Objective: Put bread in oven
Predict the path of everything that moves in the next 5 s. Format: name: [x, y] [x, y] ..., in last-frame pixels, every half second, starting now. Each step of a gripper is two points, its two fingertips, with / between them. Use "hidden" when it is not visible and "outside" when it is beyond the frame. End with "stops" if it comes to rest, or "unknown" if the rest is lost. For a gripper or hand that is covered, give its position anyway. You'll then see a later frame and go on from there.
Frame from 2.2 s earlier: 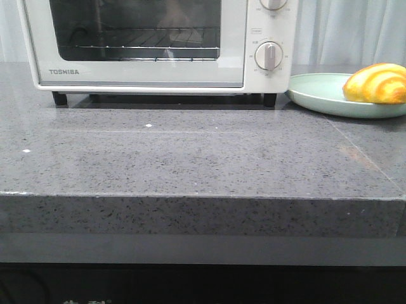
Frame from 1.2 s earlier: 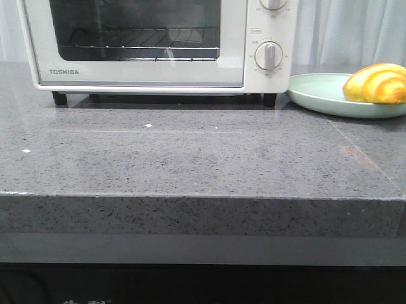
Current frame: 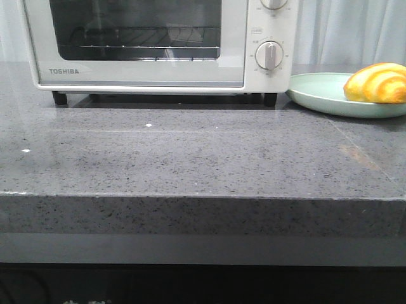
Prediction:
toaster oven door with glass window: [136, 37] [136, 37] [133, 38] [130, 66] [129, 109] stops
golden croissant bread: [378, 84] [378, 84] [378, 84] [378, 84] [378, 84] [378, 84] [378, 84] [378, 84] [375, 85] [366, 79] [317, 59]
robot's left gripper: outside outside outside [109, 9]/[109, 9] outside outside stops
robot's right gripper: outside outside outside outside outside outside outside [393, 52]/outside [375, 69]/[405, 90] [366, 71]/[384, 85] [389, 7]/outside

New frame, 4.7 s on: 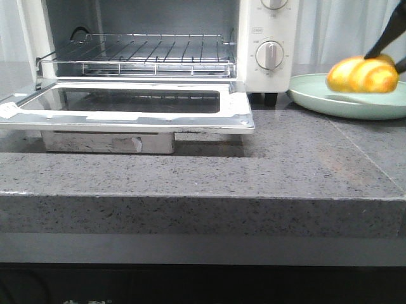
golden croissant bread: [363, 75] [289, 50] [214, 25] [167, 13] [162, 24] [156, 34] [154, 38] stops
robot's right gripper: [369, 58]/[387, 73] outside outside/[281, 13] outside/[182, 11] [157, 1]/[179, 21] outside/[182, 13] outside outside outside outside outside

